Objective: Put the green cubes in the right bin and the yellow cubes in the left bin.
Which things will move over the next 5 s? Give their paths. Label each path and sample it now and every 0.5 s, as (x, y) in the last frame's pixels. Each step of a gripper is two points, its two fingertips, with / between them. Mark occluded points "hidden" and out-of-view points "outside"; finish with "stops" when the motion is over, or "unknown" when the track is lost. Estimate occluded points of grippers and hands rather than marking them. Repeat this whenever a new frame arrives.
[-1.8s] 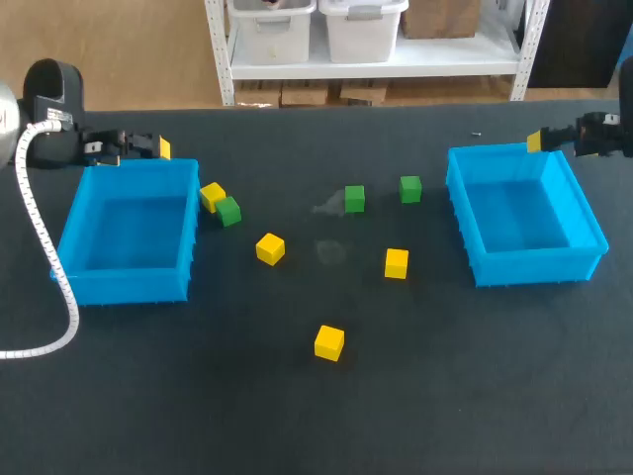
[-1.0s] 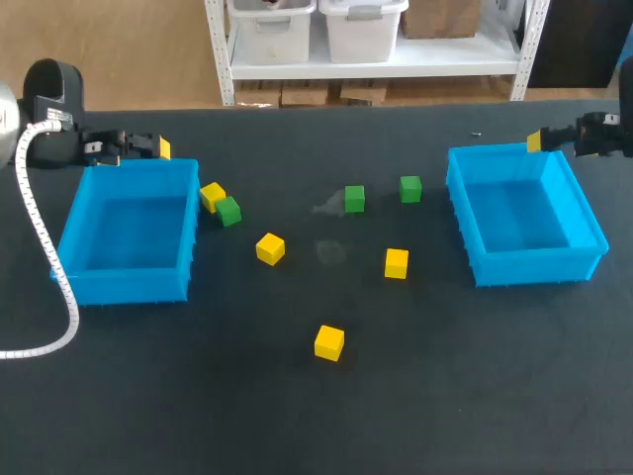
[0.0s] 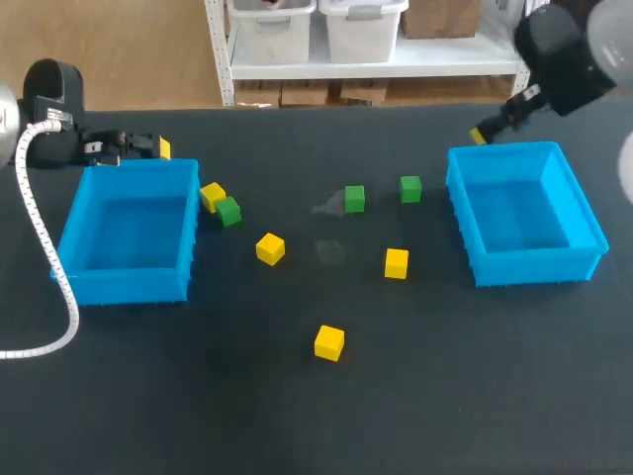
green cube: (354, 199) (354, 199) (354, 199) (354, 199) (362, 190) (383, 168) (404, 145) (473, 134) (499, 174) (512, 192) (514, 194)
robot's right gripper: (479, 137)/(521, 108) (425, 166)/(448, 118) (390, 184)/(395, 135) (370, 198)/(370, 154) (356, 208)/(355, 168) (364, 198)/(365, 183) (406, 149)/(413, 135) (469, 139)/(481, 125) (506, 167)/(520, 153) (460, 157)/(492, 115) (425, 177)/(434, 127)

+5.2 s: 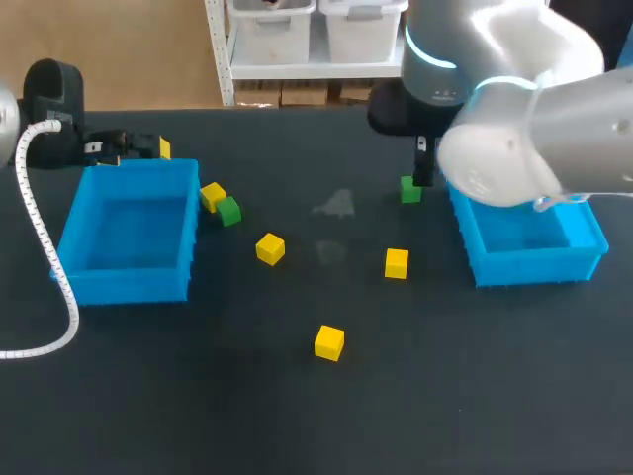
green cube: (410, 189) hidden hidden hidden (474, 135) (515, 156) (476, 185) (468, 191) (468, 191) (468, 191) hidden
robot's right gripper: (420, 183)/(420, 134) (412, 198)/(411, 155) (410, 192)/(411, 167) (421, 160)/(424, 145) (472, 136)/(480, 121) (515, 164)/(527, 150) (481, 162)/(509, 120) (406, 153)/(428, 107) (337, 160)/(358, 117) (291, 172)/(314, 131) (254, 186)/(283, 150)

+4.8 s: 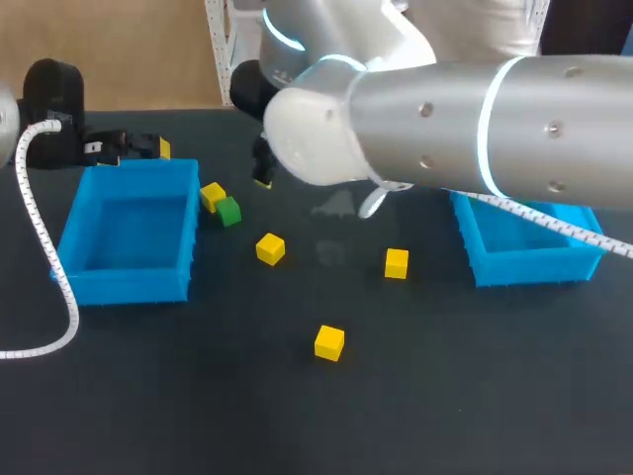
green cube: (228, 211) (228, 211) (228, 211) (228, 211) (228, 211) (231, 210) (234, 208) (264, 186) (311, 149) (364, 130) (426, 140)
robot's right gripper: (267, 183)/(294, 144) (238, 180)/(272, 150) (233, 192)/(267, 162) (226, 203)/(262, 173) (221, 206)/(258, 177) (215, 213)/(254, 185) (221, 216)/(246, 197) (233, 199)/(248, 188) (285, 150)/(300, 140) (365, 120)/(382, 112) (452, 114)/(472, 106)

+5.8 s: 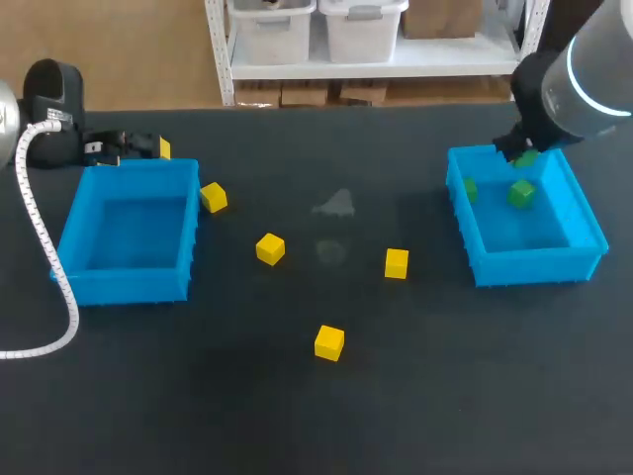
green cube: (524, 154) (503, 206) (490, 224) stops
robot's left gripper: (118, 161)/(165, 155) (118, 161)/(165, 155) (118, 161)/(165, 155) (118, 161)/(165, 155) (118, 161)/(165, 155) (118, 161)/(165, 155) (154, 156)/(199, 167) (202, 154)/(242, 173) (233, 179)/(271, 199) (243, 220)/(282, 246) (245, 236)/(286, 264)
robot's right gripper: (513, 156)/(532, 149) (501, 164)/(535, 153) (523, 197)/(580, 184) (552, 216)/(609, 206) stops

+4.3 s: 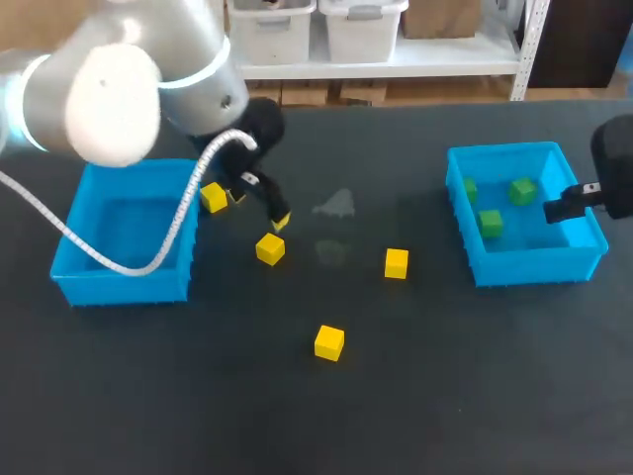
yellow cube: (270, 248) (270, 248) (270, 248) (260, 227) (208, 158) (168, 198) (129, 238) stops
robot's left gripper: (241, 201)/(278, 227) (247, 234)/(287, 261) (254, 241)/(281, 258) (251, 223)/(268, 229) (194, 158)/(214, 161) (123, 183)/(144, 184) (122, 187)/(166, 189) (190, 159)/(242, 175) (286, 170)/(326, 201) (348, 190)/(373, 231) (372, 215)/(380, 261)

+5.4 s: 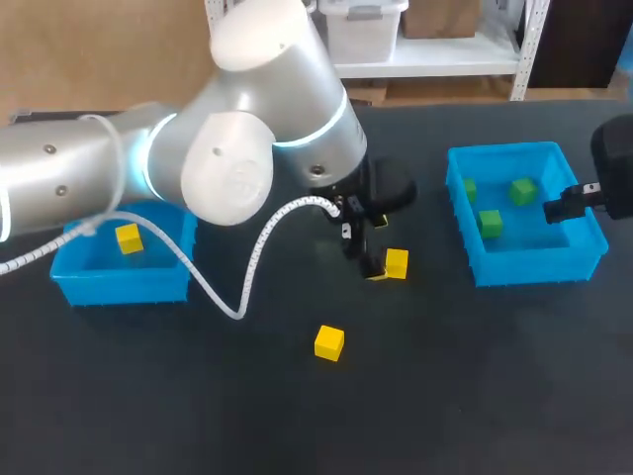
yellow cube: (397, 263) (397, 263) (397, 263) (388, 227) (320, 181) (213, 154) (139, 199) (142, 264) (146, 278) stops
robot's left gripper: (379, 227)/(380, 275) (390, 237)/(388, 285) (394, 247)/(392, 285) (388, 236)/(394, 252) (320, 173)/(332, 185) (200, 155)/(217, 164) (118, 198)/(137, 205) (135, 183)/(185, 205) (223, 206)/(255, 245) (278, 239)/(281, 291) (318, 275)/(293, 329)

